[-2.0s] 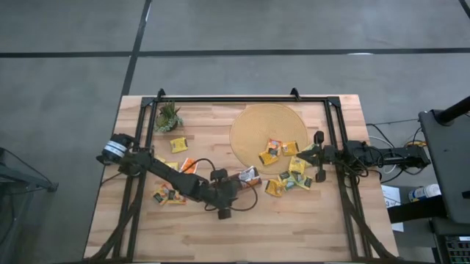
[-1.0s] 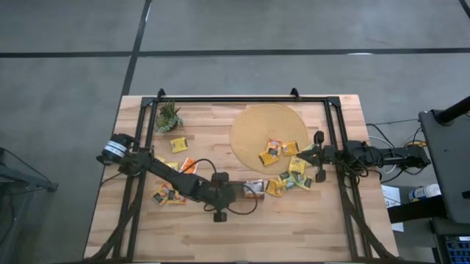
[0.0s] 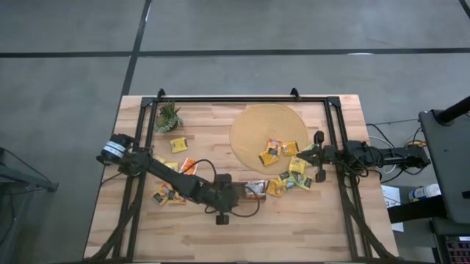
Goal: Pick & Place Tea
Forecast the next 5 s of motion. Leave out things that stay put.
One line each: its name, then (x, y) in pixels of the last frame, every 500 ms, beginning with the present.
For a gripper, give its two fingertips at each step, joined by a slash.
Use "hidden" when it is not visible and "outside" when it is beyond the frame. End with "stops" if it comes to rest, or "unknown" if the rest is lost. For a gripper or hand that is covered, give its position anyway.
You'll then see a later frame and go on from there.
orange and white tea packet: (189, 166) (189, 166) (189, 166) (189, 166) (189, 166) (189, 166) (189, 166) (192, 167) (195, 169) (205, 175) (228, 192)
robot's left gripper: (239, 200)/(239, 205) (227, 199)/(227, 205) (209, 194)/(210, 199) (193, 181)/(194, 185) (188, 177)/(190, 182) (186, 174)/(188, 178) (191, 171)/(193, 176) (192, 171)/(194, 175) (194, 172)/(194, 172) (210, 176)/(210, 176) (228, 191)/(228, 191)

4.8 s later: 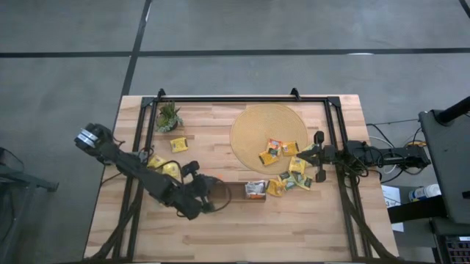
orange and white tea packet: (216, 180) (245, 205) (259, 208) (254, 199) (254, 195) stops
robot's left gripper: (219, 181)/(219, 181) (243, 211)/(243, 211) (259, 212)/(259, 212) (256, 199)/(256, 199) (256, 198)/(256, 198) (257, 195)/(257, 195) (259, 194)/(259, 194) (258, 192)/(258, 196) (258, 184)/(261, 192) (253, 192)/(254, 201) (233, 195)/(235, 204)

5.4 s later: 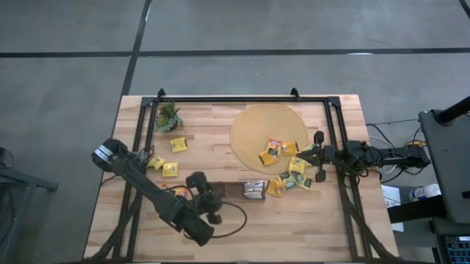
robot's left gripper: (222, 183)/(225, 190) (221, 177)/(225, 184) (221, 176)/(225, 183) (221, 176)/(225, 184) (221, 177)/(225, 184) (214, 184)/(217, 192) (195, 183)/(199, 190) (186, 177)/(192, 183) (174, 178)/(180, 181) (172, 188)/(178, 191) (167, 192)/(173, 194)

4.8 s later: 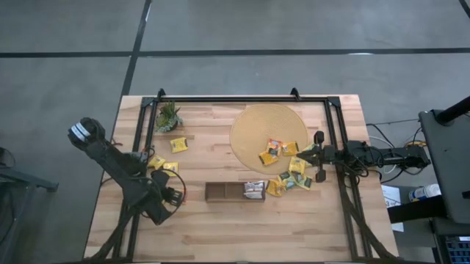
robot's left gripper: (167, 191)/(173, 193) (168, 194)/(174, 196) (167, 195)/(173, 197) (166, 194)/(172, 197) (171, 192)/(177, 195) (172, 187)/(178, 189) (172, 188)/(178, 191) (172, 189)/(177, 191) (174, 190)/(176, 191) (176, 189)/(177, 189) (178, 186)/(179, 186)

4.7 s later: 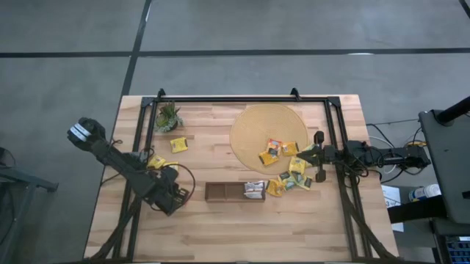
robot's left gripper: (177, 187)/(178, 188) (178, 186)/(179, 187) (179, 185)/(180, 186) (179, 185)/(180, 185) (180, 184)/(180, 185) (179, 186)/(180, 186) (187, 177)/(190, 179) (191, 176)/(200, 189) (187, 179)/(198, 191) (190, 176)/(201, 188) (188, 183)/(200, 193)

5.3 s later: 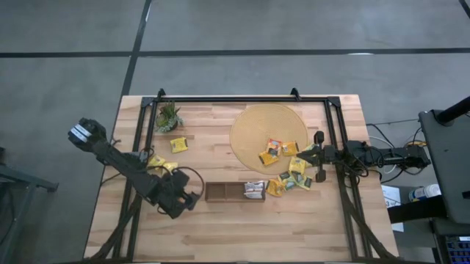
yellow tea packet: (181, 197) (183, 196) (186, 195) (189, 195) hidden (227, 185) (238, 190) stops
robot's left gripper: (188, 186)/(200, 196) (180, 189)/(194, 199) (175, 190)/(189, 201) (185, 195)/(186, 196) (192, 189)/(193, 190) (229, 188)/(229, 188) (239, 189)/(239, 190) (238, 185)/(238, 186) stops

